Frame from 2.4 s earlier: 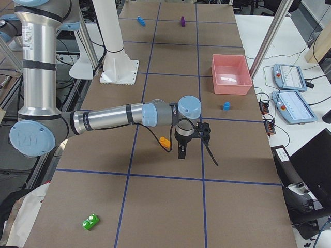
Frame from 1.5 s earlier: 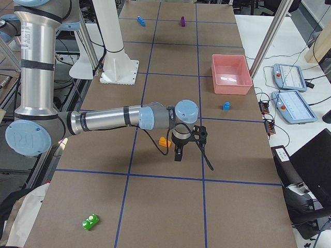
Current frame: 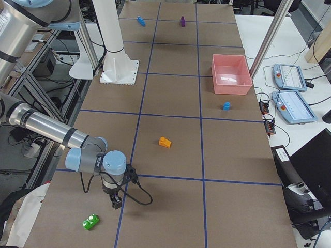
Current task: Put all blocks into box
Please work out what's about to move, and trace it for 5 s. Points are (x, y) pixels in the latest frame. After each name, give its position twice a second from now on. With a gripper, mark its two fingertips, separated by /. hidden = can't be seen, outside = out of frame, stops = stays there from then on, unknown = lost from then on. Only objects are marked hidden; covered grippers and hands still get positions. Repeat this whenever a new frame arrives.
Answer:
green block: (90, 222) (90, 222) (90, 222) (98, 219) (107, 215) (131, 199) (181, 156) (205, 124) (219, 94) (228, 75) (227, 77)
robot's left gripper: outside/(182, 1) outside outside outside outside outside outside/(180, 3) (180, 10)/(175, 14) (173, 18)/(167, 22) (165, 21)/(157, 24) (156, 20)/(149, 23)
robot's right gripper: (107, 189)/(115, 205) (92, 202)/(98, 220) (85, 210)/(91, 227) (84, 217)/(89, 232) (93, 220)/(95, 227) (127, 196)/(129, 203) (182, 153)/(184, 159) (213, 109)/(214, 114) (225, 77)/(226, 81) (227, 71)/(227, 74) (225, 69)/(226, 75)

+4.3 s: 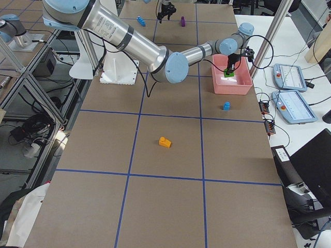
green block: (229, 74) (227, 77) (225, 79) (224, 81) stops
long blue block: (141, 21) (141, 21) (141, 21) (141, 21) (141, 21) (141, 21) (142, 22) (144, 22) (148, 23) (171, 25) (188, 25)
robot's left gripper: (168, 21)/(161, 24) (159, 21)/(151, 23) (152, 20)/(144, 22) (148, 19)/(141, 22) (144, 20)/(137, 23) (144, 21)/(137, 23) (144, 21)/(138, 23) (142, 22)/(139, 23) (149, 24)/(147, 25) (170, 26)/(168, 27) (191, 23)/(189, 24)
robot's right gripper: (227, 71)/(227, 75) (226, 71)/(226, 74) (228, 64)/(228, 73) (226, 66)/(227, 76) (225, 71)/(225, 82) (223, 74)/(224, 85) (224, 80)/(224, 91) (218, 98)/(218, 109) (202, 120)/(202, 132) (181, 138)/(178, 152) (173, 137)/(170, 150)

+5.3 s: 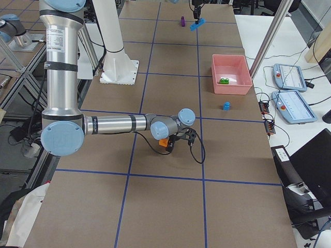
orange block: (165, 142) (165, 141) (174, 132) (200, 110) (221, 90) (224, 82) (228, 74) (226, 74) (225, 73) hidden hidden
long blue block: (197, 24) (216, 34) (228, 40) hidden hidden hidden (230, 69) stops
purple block: (183, 21) (183, 21) (183, 21) (183, 21) (183, 21) (183, 21) (183, 21) (183, 21) (183, 21) (187, 22) (194, 23)
robot's left gripper: (197, 24)/(197, 25) (215, 29)/(215, 31) (230, 45)/(230, 47) (229, 49)/(229, 53) (224, 36)/(223, 41) (212, 22)/(207, 27) (195, 18)/(188, 22) (186, 18)/(178, 20) (185, 20)/(177, 21) (185, 22)/(179, 24) (189, 25)/(186, 26)
robot's right gripper: (171, 136)/(167, 149) (168, 135)/(163, 147) (165, 132)/(164, 137) (189, 112)/(188, 116) (223, 84)/(222, 88) (233, 71)/(232, 75) (229, 67)/(226, 72) (229, 62)/(225, 71) (230, 62)/(226, 71) (235, 64)/(231, 73) (238, 78)/(235, 89)

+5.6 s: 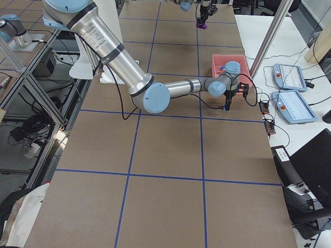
small blue block: (226, 106) (226, 106) (227, 104) (236, 90) (242, 79) (242, 80) stops
purple block: (202, 25) (211, 31) (219, 37) (220, 53) (220, 66) stops
robot's left gripper: (203, 27)/(200, 28) (213, 28)/(211, 30) (220, 38)/(219, 40) (223, 50)/(223, 52) (225, 54)/(223, 59) (225, 40)/(223, 45) (218, 21)/(215, 25) (208, 6)/(205, 11) (199, 3)/(196, 7) outside outside
robot's right gripper: (229, 99)/(227, 110) (225, 101)/(224, 112) (228, 101)/(228, 107) (238, 94)/(238, 97) (242, 74)/(242, 77) (234, 68)/(234, 76) (225, 70)/(225, 80) (214, 84)/(214, 96) (195, 119)/(196, 134) (191, 134)/(191, 150) (192, 139)/(192, 155)

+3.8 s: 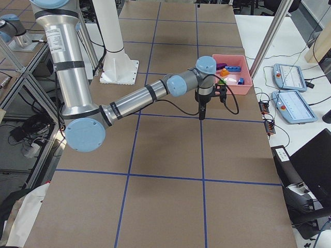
robot's left gripper: (201, 4)/(198, 9) outside/(196, 2) outside outside outside outside outside stops
robot's right gripper: (201, 106)/(201, 120) (190, 129)/(191, 145) (192, 138)/(192, 154) (192, 141)/(192, 157) (189, 148)/(189, 164) (188, 146)/(188, 163) (185, 147)/(185, 164) (185, 146)/(185, 163) (186, 143)/(186, 160) stops

